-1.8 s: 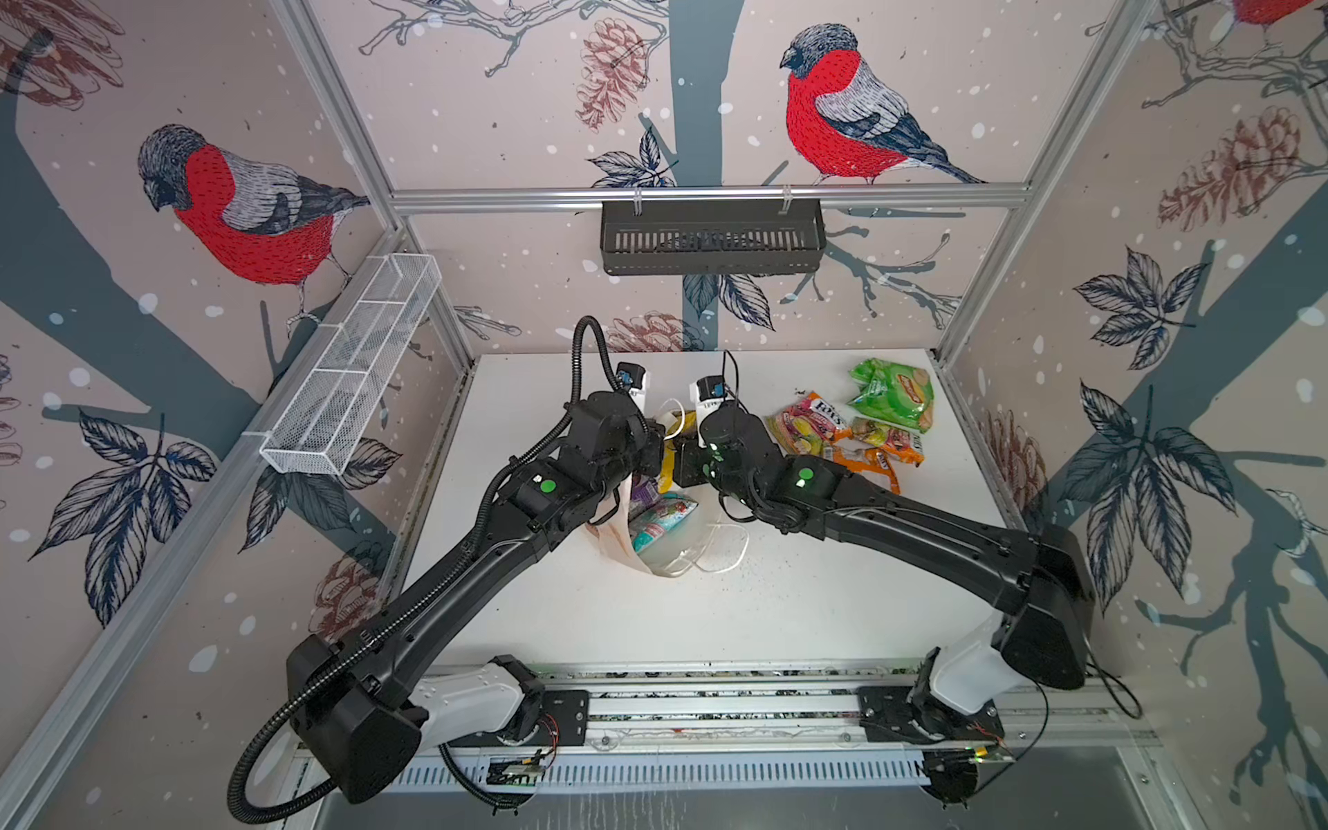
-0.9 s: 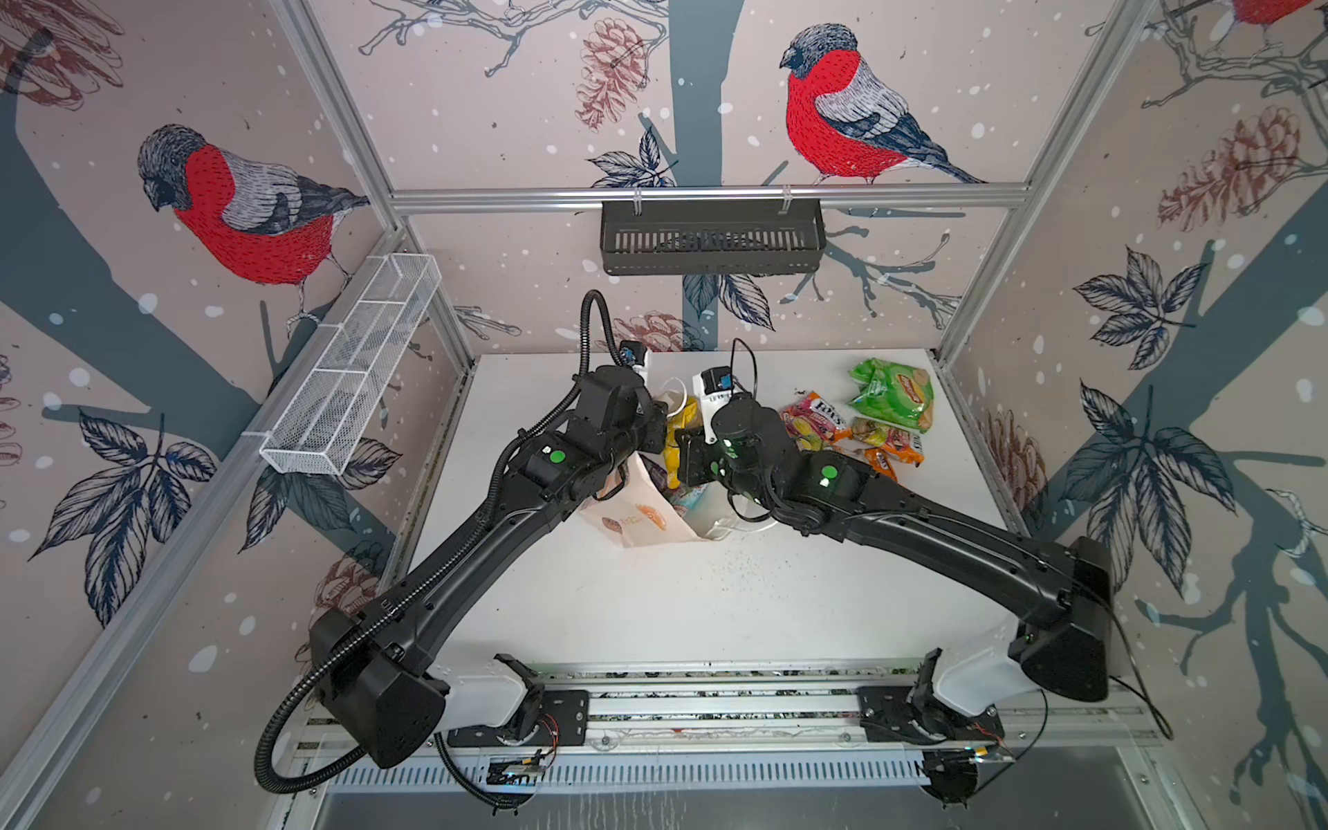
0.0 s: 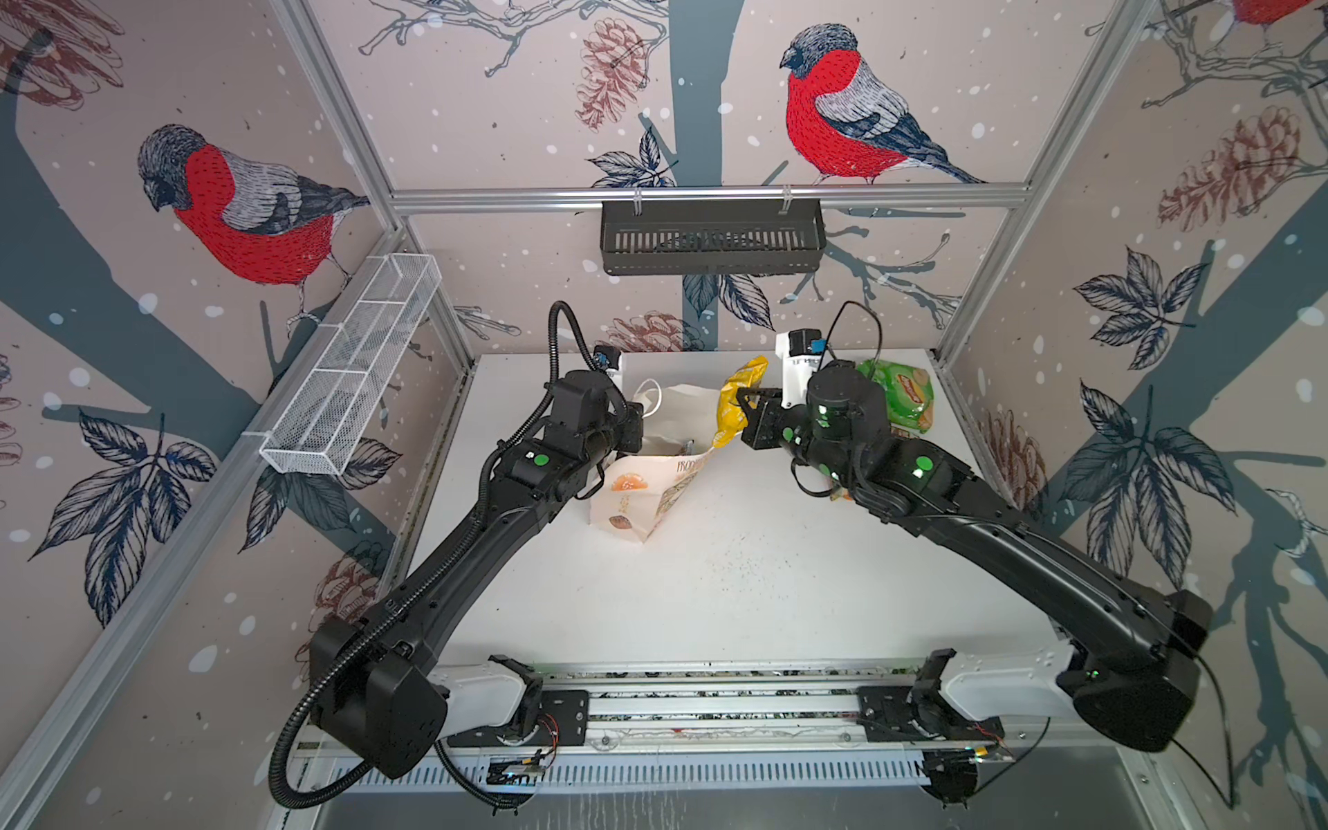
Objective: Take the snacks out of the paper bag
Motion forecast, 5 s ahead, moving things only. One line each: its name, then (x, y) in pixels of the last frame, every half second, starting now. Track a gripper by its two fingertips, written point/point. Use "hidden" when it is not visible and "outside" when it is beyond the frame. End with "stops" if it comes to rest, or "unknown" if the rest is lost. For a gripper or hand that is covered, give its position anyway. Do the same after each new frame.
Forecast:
yellow snack packet: (739, 403) (782, 357) (843, 332) (848, 341) (837, 367) (828, 404) (818, 442) (802, 460) (791, 473) stops
right gripper: (737, 405)/(739, 394) (782, 359)/(784, 349) (845, 336)/(848, 325) (849, 342)/(854, 331) (835, 364)/(840, 354) (820, 392)/(825, 384) (804, 419)/(810, 413) (792, 411)/(802, 392) (791, 407)/(799, 380) (799, 418)/(807, 391) (807, 430)/(814, 403)

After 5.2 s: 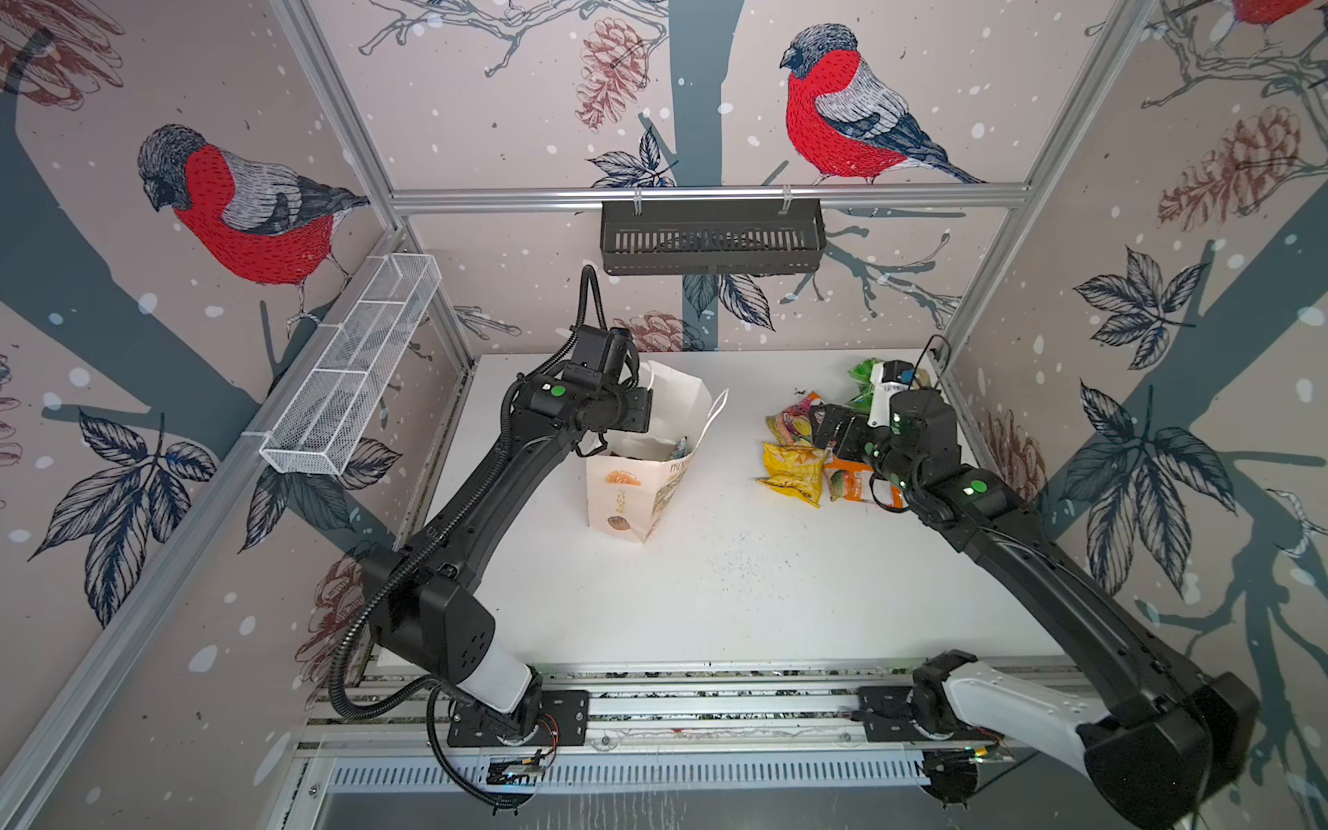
paper bag: (647, 448) (646, 437) (645, 426) (643, 415) (679, 442) (702, 473) (701, 495) (693, 509) (693, 516) (672, 525) (666, 519)
teal candy packet: (676, 446) (669, 435) (661, 424) (654, 413) (688, 450) (709, 486) hidden hidden hidden hidden hidden
left gripper: (641, 421)/(647, 413) (637, 409)/(644, 401) (633, 396)/(640, 389) (629, 384)/(637, 378) (691, 411)/(700, 403) (731, 447)/(740, 439) (751, 480)/(759, 472) (764, 513)/(770, 504) (755, 518)/(762, 510) (712, 514)/(720, 507) (712, 504)/(720, 498)
right gripper: (811, 436)/(818, 409) (811, 442)/(815, 413) (811, 448)/(812, 417) (811, 454)/(809, 421) (794, 503)/(784, 459) (791, 546)/(779, 496) (793, 574)/(779, 521) (788, 605)/(771, 551) (770, 615)/(751, 561) (739, 616)/(719, 564) (716, 627)/(689, 575)

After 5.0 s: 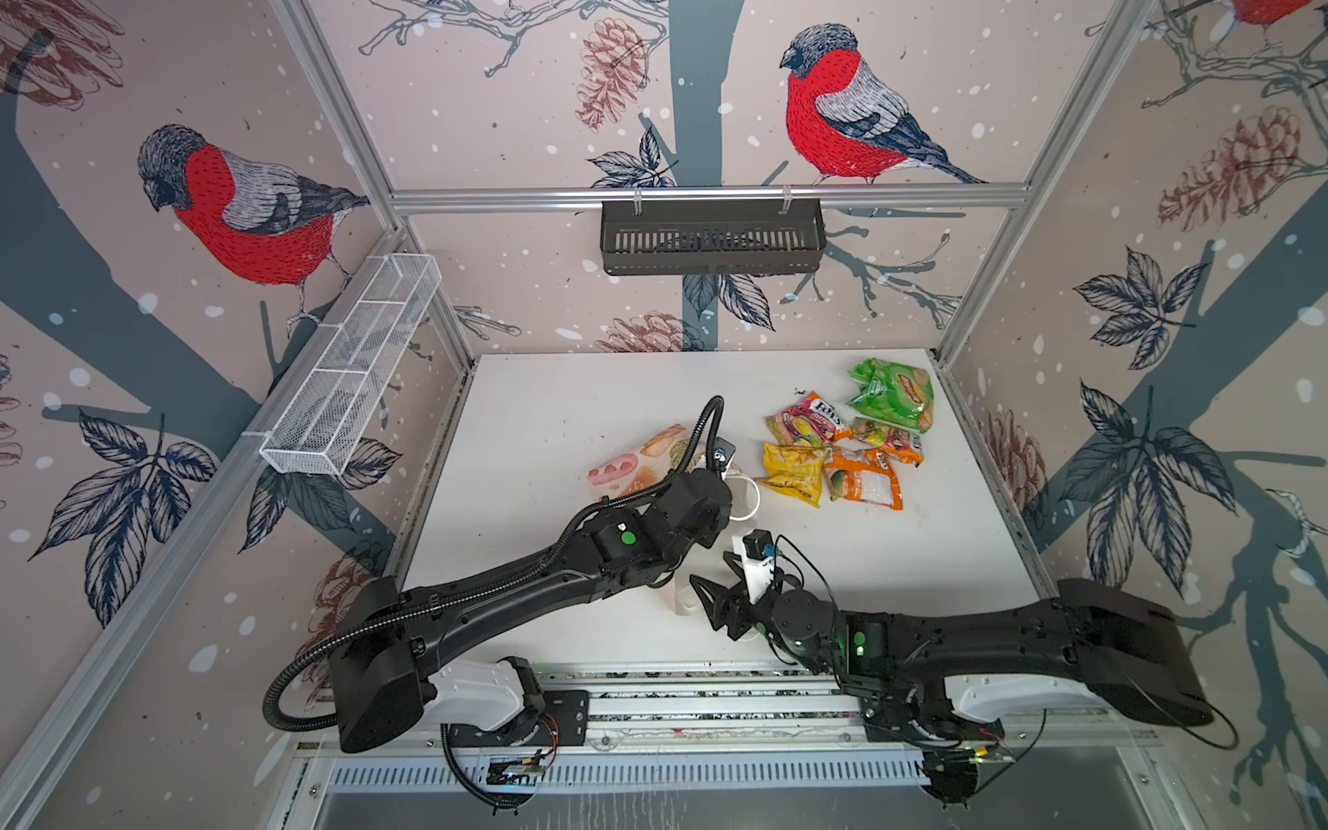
left gripper: (712, 504)/(720, 498) (691, 512)/(700, 506) (689, 509)/(697, 503) (692, 502)/(701, 496) (694, 495)/(702, 489) (696, 489)/(704, 483) (699, 484)/(707, 478) (701, 479)/(709, 473) stops
right gripper: (716, 627)/(689, 575) (705, 616)/(681, 565) (696, 614)/(673, 564) (689, 607)/(666, 559) (687, 596)/(664, 551) (685, 585)/(663, 544) (681, 571)/(667, 532) (681, 556)/(674, 518) (679, 547)/(675, 510) (680, 542)/(677, 507) (677, 532)/(677, 503)

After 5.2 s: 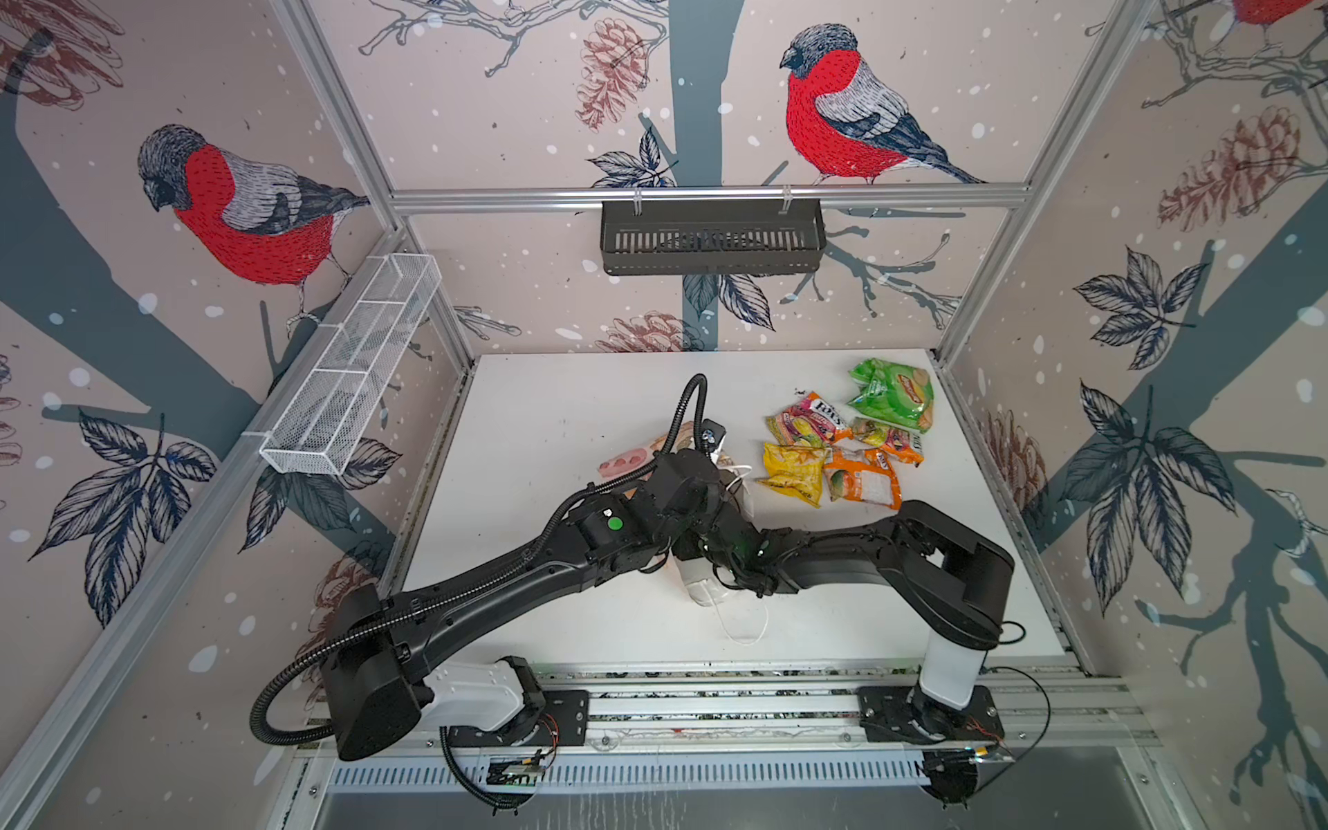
right gripper: (674, 527)/(676, 500) (670, 523)/(674, 498) (667, 525)/(672, 500) (652, 522)/(660, 499) (643, 517)/(652, 496) (651, 513)/(660, 497) (661, 511)/(667, 502) (667, 514)/(674, 506) (671, 516)/(678, 508) stops

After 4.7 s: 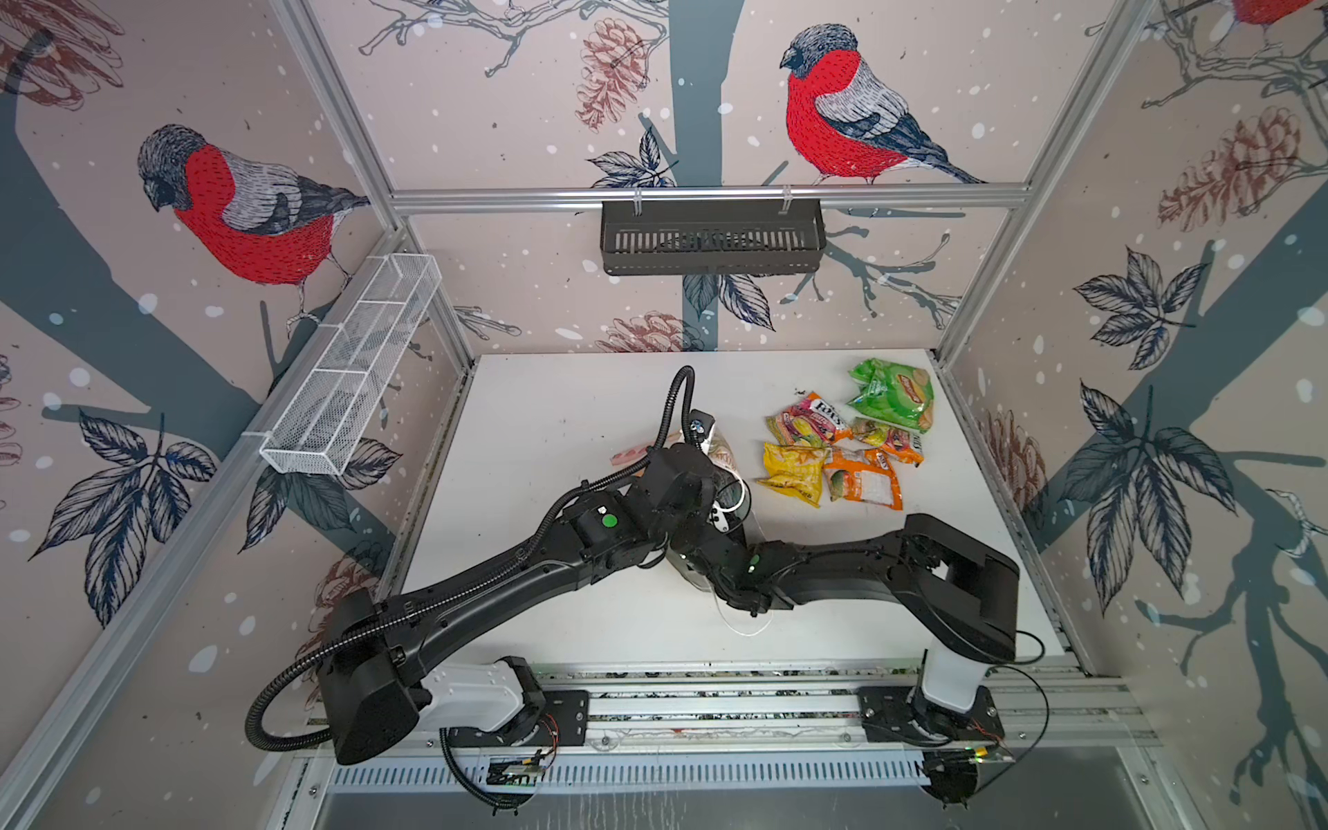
paper bag: (681, 504) (678, 492) (677, 487) (679, 483) (683, 479) (687, 475) stops
teal candy packet: hidden hidden (710, 494) (713, 487) (719, 475) (724, 463) (731, 459) (735, 461) (735, 460) (734, 447) (733, 432)
left gripper: (701, 477)/(710, 471) (695, 469)/(703, 463) (697, 466)/(705, 460) (698, 463)/(706, 457) (699, 461)/(707, 455) (699, 459)/(708, 452) (704, 443)/(712, 437) (705, 435)/(713, 429) (694, 429)/(703, 423) (688, 427)/(696, 421) (683, 427)/(691, 421)
right gripper: (676, 521)/(683, 513) (683, 517)/(691, 510) (699, 509)/(707, 505) (711, 501)/(719, 497) (719, 492)/(728, 488) (728, 483)/(737, 479) (737, 473)/(746, 471) (743, 471)/(751, 469) (745, 469)/(753, 467) (745, 455)/(753, 452) (747, 438)/(755, 434)

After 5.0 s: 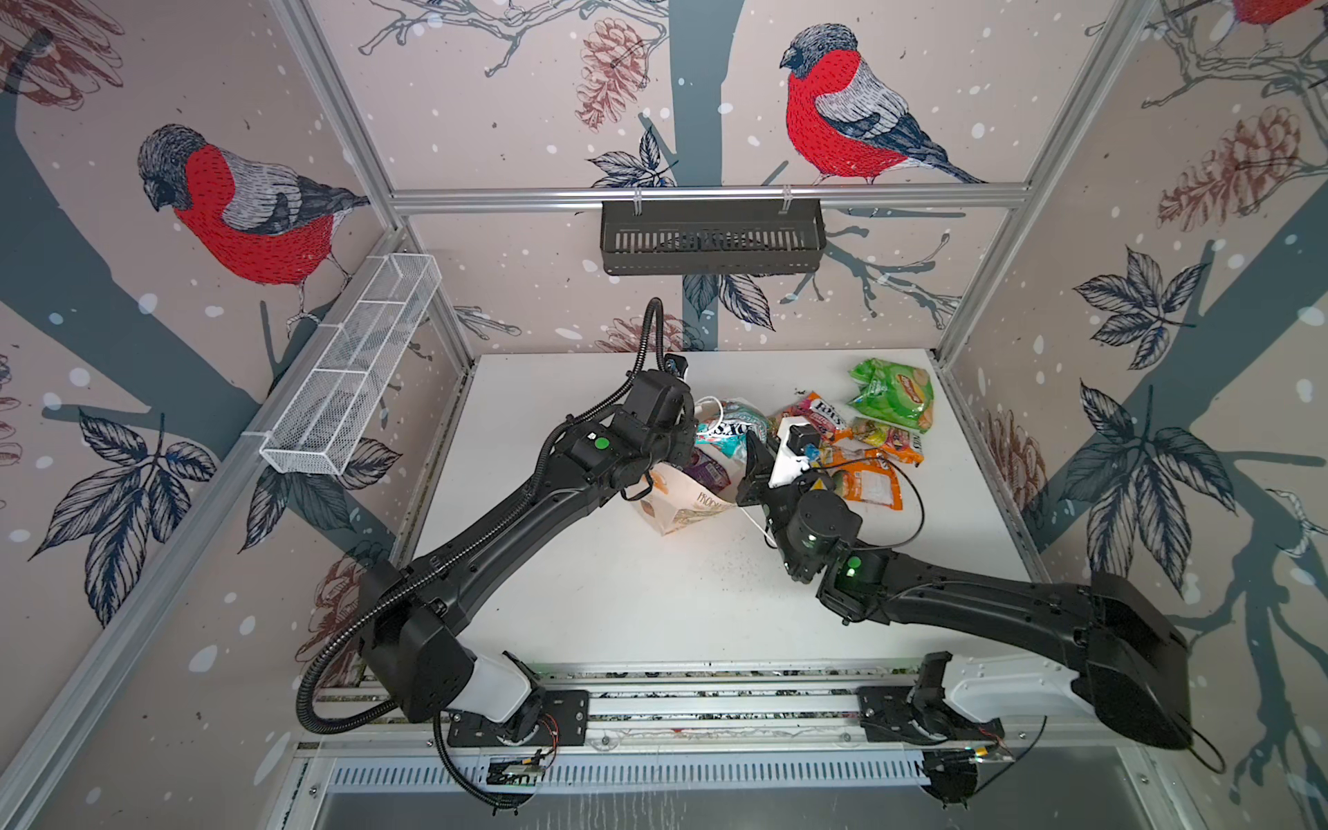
teal candy packet: (733, 432) (728, 425) (724, 415) (722, 394) (710, 383) (705, 367) (703, 348) (707, 327) (729, 310) (770, 297) (811, 306)
right gripper: (747, 438)/(755, 434) (745, 431)/(753, 427) (743, 422)/(751, 417) (740, 405)/(748, 400) (726, 395)/(735, 391) (722, 380)/(730, 376) (720, 361)/(728, 356) (724, 338)/(732, 334) (747, 319)/(755, 315) (784, 311)/(793, 307) (826, 318)/(834, 314)

